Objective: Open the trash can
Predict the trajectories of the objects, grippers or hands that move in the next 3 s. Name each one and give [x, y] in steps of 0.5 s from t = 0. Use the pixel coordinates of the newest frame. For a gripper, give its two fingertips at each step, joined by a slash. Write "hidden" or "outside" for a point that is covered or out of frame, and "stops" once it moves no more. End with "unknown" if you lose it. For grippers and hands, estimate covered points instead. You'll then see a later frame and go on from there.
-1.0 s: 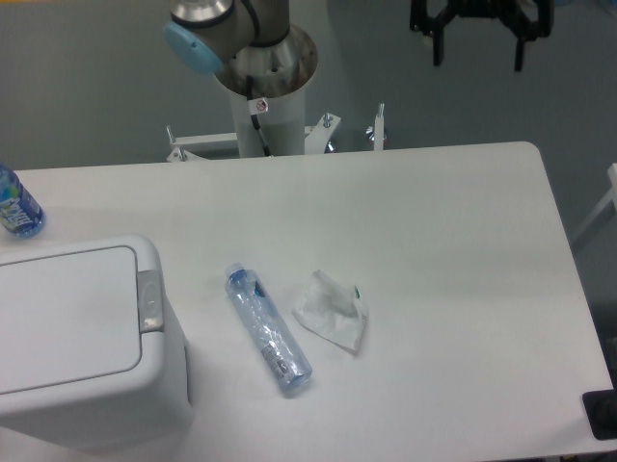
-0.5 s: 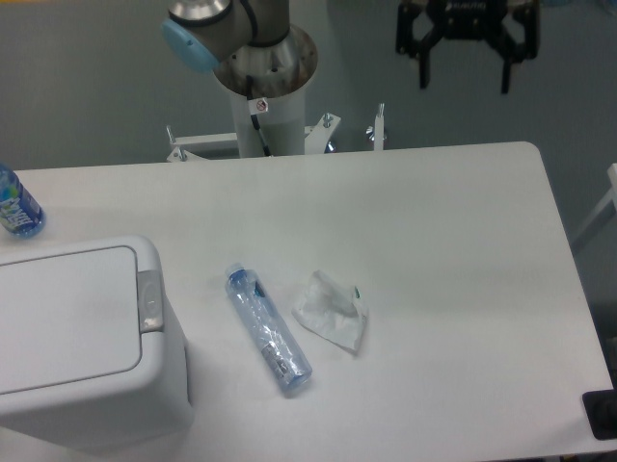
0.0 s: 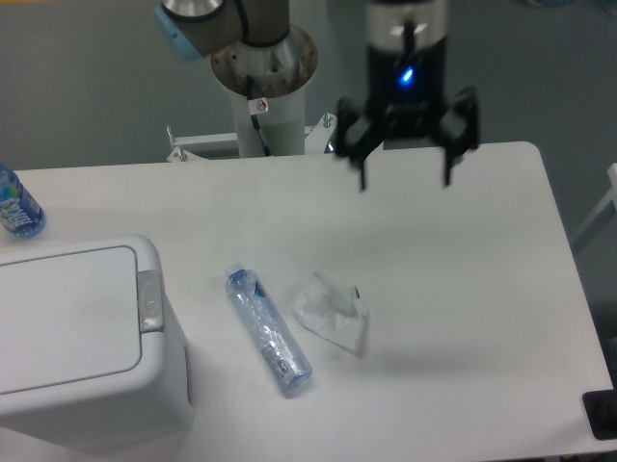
gripper: [444, 184]/[368, 190] [347, 244]/[271, 248] [278, 291]/[201, 290] [242, 301]/[164, 298] [234, 307]/[158, 304] stops

